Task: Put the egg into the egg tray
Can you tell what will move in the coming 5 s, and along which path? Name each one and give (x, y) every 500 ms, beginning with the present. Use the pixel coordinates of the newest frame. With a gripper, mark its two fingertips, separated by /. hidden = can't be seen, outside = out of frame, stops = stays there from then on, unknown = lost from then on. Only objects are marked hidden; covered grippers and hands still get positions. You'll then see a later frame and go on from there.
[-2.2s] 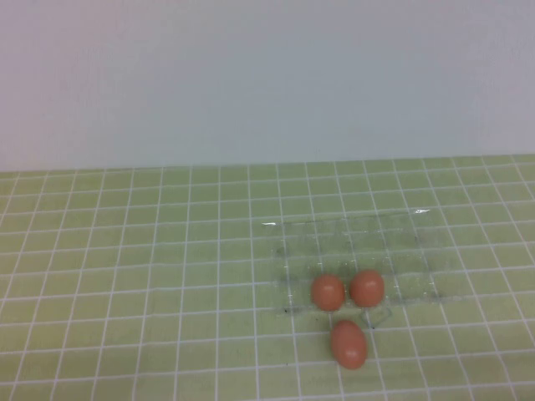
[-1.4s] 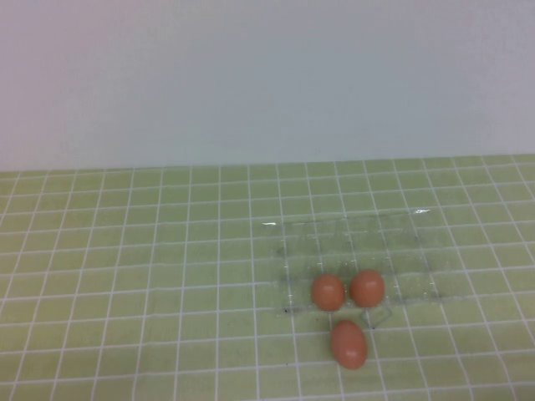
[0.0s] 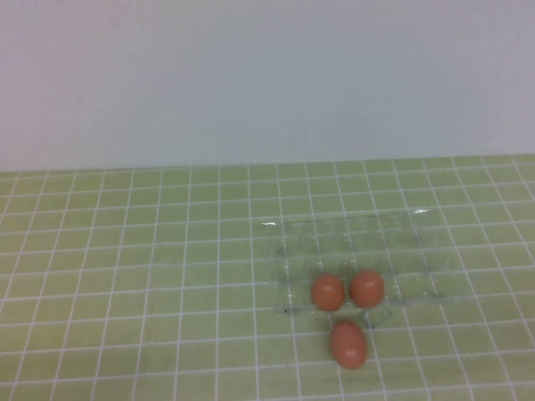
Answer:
brown egg: (348, 344) (348, 344) (348, 344) (347, 345) (345, 346) (343, 347) (340, 348) (311, 218) (345, 238) (378, 258) (405, 275)
robot's right gripper: outside (531, 353)/(531, 353) (348, 334)/(376, 322) (331, 339)/(366, 327) (324, 334)/(359, 323) (321, 348)/(352, 339) (318, 349)/(346, 339) (294, 227)/(325, 218) (389, 235)/(422, 232) (390, 259)/(422, 256) (389, 269)/(421, 266)

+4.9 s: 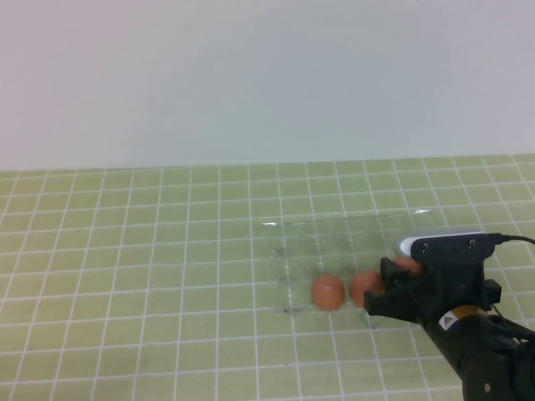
brown egg: (405, 274) (404, 279) (403, 283) stops
robot's right gripper: (389, 267)/(421, 264) (389, 271)/(420, 267) (387, 272)/(420, 268) (384, 265)/(418, 261) (393, 201)/(430, 197) (483, 107)/(483, 107) outside outside outside outside outside

